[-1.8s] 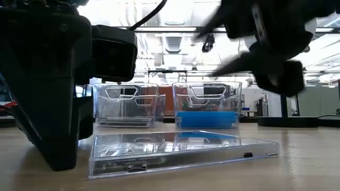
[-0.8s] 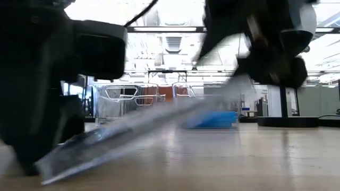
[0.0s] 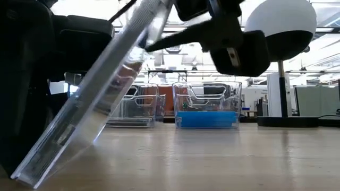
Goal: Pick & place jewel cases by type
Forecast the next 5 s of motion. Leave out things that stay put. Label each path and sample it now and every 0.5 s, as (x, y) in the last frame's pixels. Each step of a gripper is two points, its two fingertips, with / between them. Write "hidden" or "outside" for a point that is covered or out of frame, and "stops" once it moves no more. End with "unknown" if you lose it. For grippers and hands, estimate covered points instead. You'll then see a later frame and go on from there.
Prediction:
clear jewel case with black tray: (100, 86) (113, 69) (126, 51) (136, 43) (134, 74) (133, 96) (132, 104) (132, 112) (131, 117) stops
robot's left gripper: outside outside outside (17, 71)/(18, 52) (26, 84)/(29, 67) (30, 89)/(34, 73) (30, 89)/(34, 73) (37, 89)/(41, 73) (44, 89)/(48, 75) (66, 52)/(67, 35) outside
robot's right gripper: (120, 6)/(144, 50) (149, 50)/(153, 57) (156, 22)/(157, 25) (148, 39)/(149, 40) (146, 77)/(146, 77) (143, 77)/(145, 79) (146, 53)/(153, 49) (138, 5)/(146, 11) (216, 1)/(221, 12) outside outside/(254, 6)

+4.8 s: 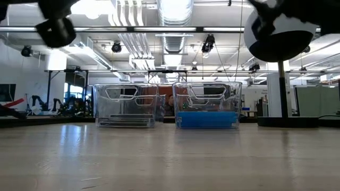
robot's left gripper: outside outside (78, 29)/(77, 18) (77, 34)/(76, 24) (77, 35)/(76, 24) (77, 35)/(76, 25) (82, 38)/(82, 30) (89, 39)/(86, 31) (84, 51)/(79, 45) (84, 53)/(79, 47) (85, 54)/(79, 47)
robot's right gripper: outside (277, 2)/(264, 20) (283, 23)/(270, 39) (287, 25)/(274, 40) (288, 19)/(274, 35) stops

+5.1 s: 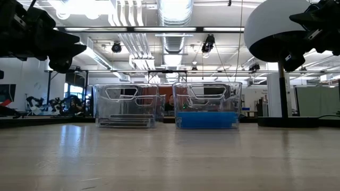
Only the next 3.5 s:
robot's right gripper: (288, 20)/(274, 36) (291, 22)/(275, 37) (284, 28)/(271, 37) (284, 37)/(271, 45) stops

